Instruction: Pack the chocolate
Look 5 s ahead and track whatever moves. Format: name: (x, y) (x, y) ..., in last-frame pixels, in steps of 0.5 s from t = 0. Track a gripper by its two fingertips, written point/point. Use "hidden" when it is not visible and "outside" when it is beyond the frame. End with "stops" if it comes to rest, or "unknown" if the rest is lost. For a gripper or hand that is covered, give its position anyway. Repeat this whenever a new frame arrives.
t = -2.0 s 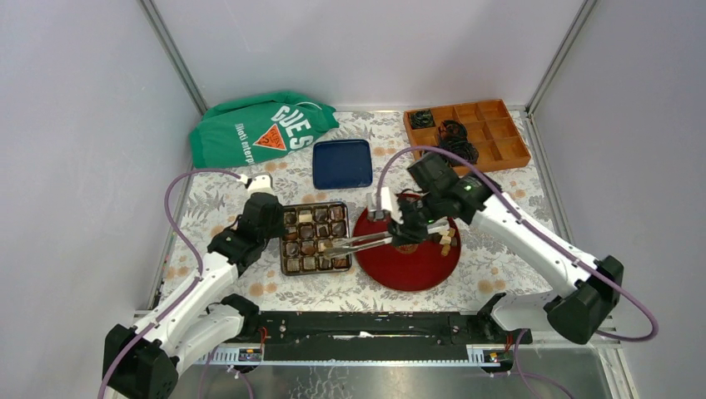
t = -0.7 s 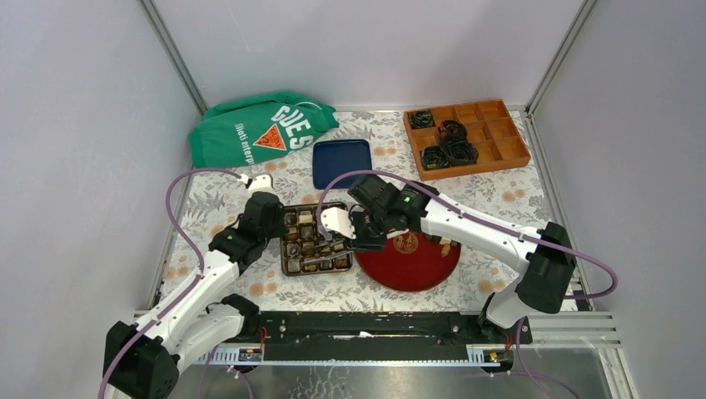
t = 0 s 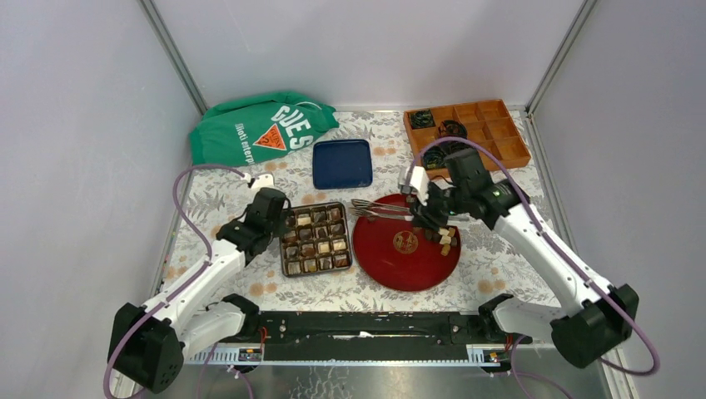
metal tongs: (406, 214) (414, 224) (415, 226) (414, 226) (413, 226) (411, 226) (401, 230) (382, 237) (354, 242) (342, 245) (341, 247)
robot's left gripper: (279, 221)/(279, 221) (279, 224)/(279, 224) (279, 225)/(279, 225) (279, 226)/(279, 226) (278, 226)/(280, 226) (266, 222)/(284, 217) (256, 204)/(287, 199) (258, 201)/(288, 199) (241, 200)/(272, 195) stops
robot's right gripper: (410, 223)/(413, 213) (420, 233)/(424, 222) (419, 234)/(424, 223) (415, 236)/(420, 226) (416, 234)/(420, 227) (416, 231)/(419, 224) (413, 239)/(415, 230) (400, 241)/(399, 231) (362, 246)/(358, 236) (351, 250)/(349, 240) (348, 252)/(346, 243)

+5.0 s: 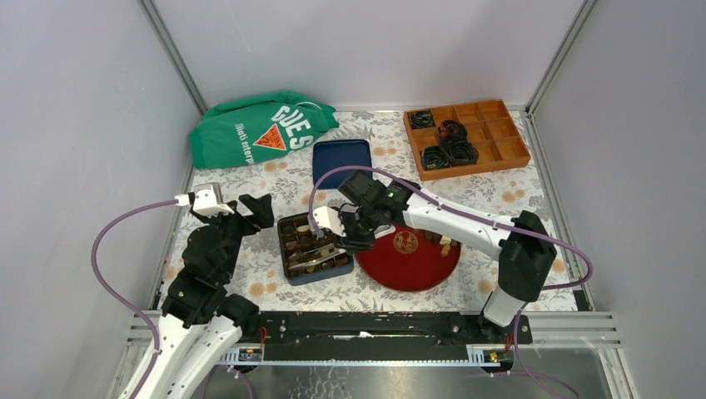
metal tongs: (341, 247) (339, 248) (338, 249) (377, 225) (409, 211) (419, 205) (419, 205) (422, 204) (430, 201) (437, 198) (442, 195)
robot's left gripper: (237, 200)/(269, 194) (237, 200)/(269, 194) (237, 200)/(269, 194) (241, 201)/(272, 195) (262, 214)/(288, 207) (272, 227)/(281, 223) (277, 229)/(281, 228) (276, 227)/(276, 227) (278, 210)/(278, 210) (285, 208)/(285, 208) (289, 208)/(289, 208)
robot's right gripper: (349, 252)/(346, 242) (347, 254)/(345, 244) (347, 254)/(344, 243) (365, 241)/(363, 231) (420, 220)/(423, 212) (421, 215)/(425, 207) (421, 215)/(425, 208) (421, 216)/(425, 208) (436, 208)/(440, 201) (442, 204)/(447, 198) (442, 204)/(447, 198)

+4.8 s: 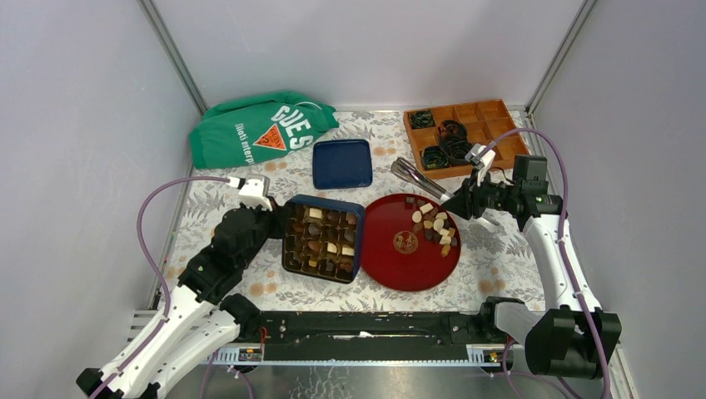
metal tongs: (442, 195) (442, 195) (442, 195) (442, 195) (442, 195) (442, 195) (473, 198) (494, 215) (500, 223) (500, 225) (496, 230)
robot's left gripper: (288, 207)/(288, 207) (290, 210)/(290, 210) (287, 208)/(287, 208) (284, 210)/(284, 210) (272, 219)/(272, 219) (274, 220)/(286, 216) (264, 192)/(292, 194) stops
robot's right gripper: (442, 204)/(447, 198) (442, 204)/(447, 198) (443, 205)/(448, 199) (443, 205)/(448, 199) (443, 205)/(448, 199) (443, 206)/(447, 200) (470, 203)/(477, 198) (490, 229)/(500, 226) (495, 232)/(505, 229) (496, 231)/(507, 229) (489, 243)/(504, 240)

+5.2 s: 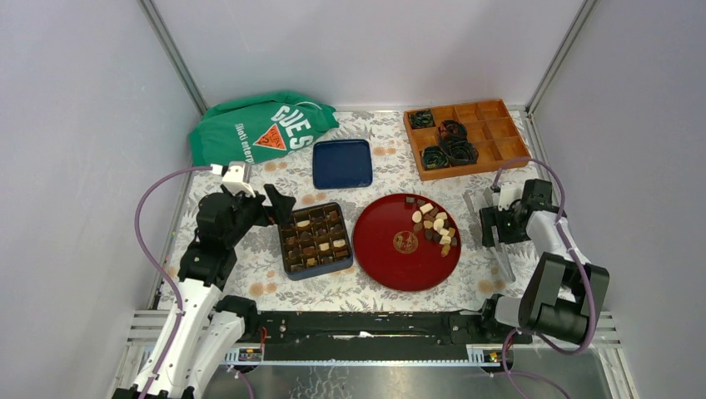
blue square lid: (342, 164) (342, 164) (342, 164) (342, 164) (345, 164) (345, 164) (345, 164) (345, 163) (345, 161) (348, 144) (354, 147)
robot's left gripper: (266, 196)/(294, 197) (292, 184)/(314, 180) (356, 155)/(366, 154) (361, 156)/(369, 156) (360, 164)/(363, 164) (359, 161)/(368, 161) (363, 165)/(369, 165) (365, 167)/(368, 167) (366, 167)/(366, 167) (366, 150)/(366, 150) (367, 155)/(367, 155)
robot's right gripper: (484, 242)/(510, 238) (469, 183)/(494, 167) (457, 187)/(475, 180) (459, 185)/(478, 178) (458, 187)/(478, 180) (458, 188)/(478, 180) (458, 189)/(477, 182) (458, 189)/(477, 182) (458, 189)/(477, 182) (457, 190)/(476, 182) (448, 201)/(465, 185)

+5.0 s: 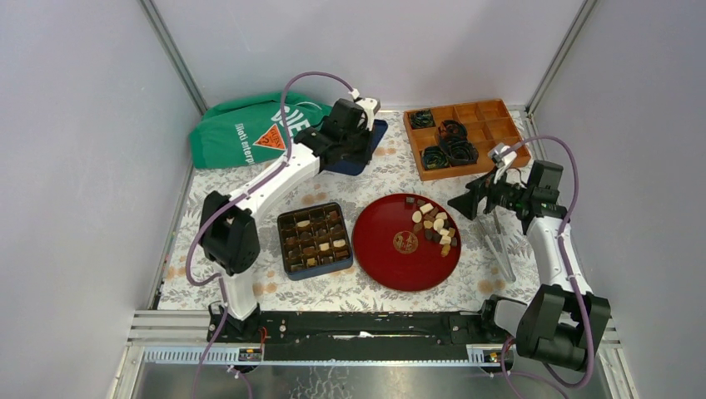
blue square lid: (354, 147) (373, 161) (383, 181) (394, 198) (399, 212) (388, 219) (366, 213) (329, 214) (310, 231) stops
robot's left gripper: (367, 155)/(367, 155) (377, 172)/(377, 172) (377, 197)/(377, 197) (379, 217)/(379, 217) (379, 221)/(379, 221) (324, 184)/(343, 206) (283, 203)/(309, 204) (271, 211)/(297, 202) (269, 227)/(293, 212) (269, 237)/(292, 222) (271, 239)/(294, 227)
robot's right gripper: (449, 201)/(465, 185) (443, 214)/(449, 181) (441, 200)/(444, 165) (423, 206)/(421, 171) (420, 202)/(420, 199) (416, 227)/(415, 224) (381, 211)/(381, 211) (342, 207)/(343, 208) (318, 225)/(320, 226) (319, 227)/(321, 228) (322, 222)/(323, 223)

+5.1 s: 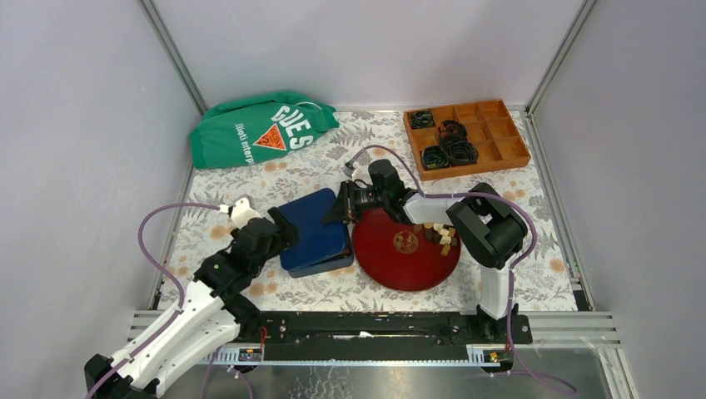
robot's left gripper: (271, 239)/(295, 227) (271, 237)/(295, 225) (271, 238)/(295, 226) (271, 238)/(295, 227) (272, 239)/(295, 228) (276, 243)/(297, 232) (281, 246)/(298, 236) stops
robot's right gripper: (322, 221)/(323, 222) (321, 221)/(322, 222) (325, 218)/(326, 219) (323, 223)/(324, 224) (324, 222)/(325, 223) (327, 223)/(328, 224) (331, 226)/(333, 227) (335, 224)/(340, 226) (343, 219)/(352, 219) (341, 228)/(349, 226) (344, 227)/(349, 225)

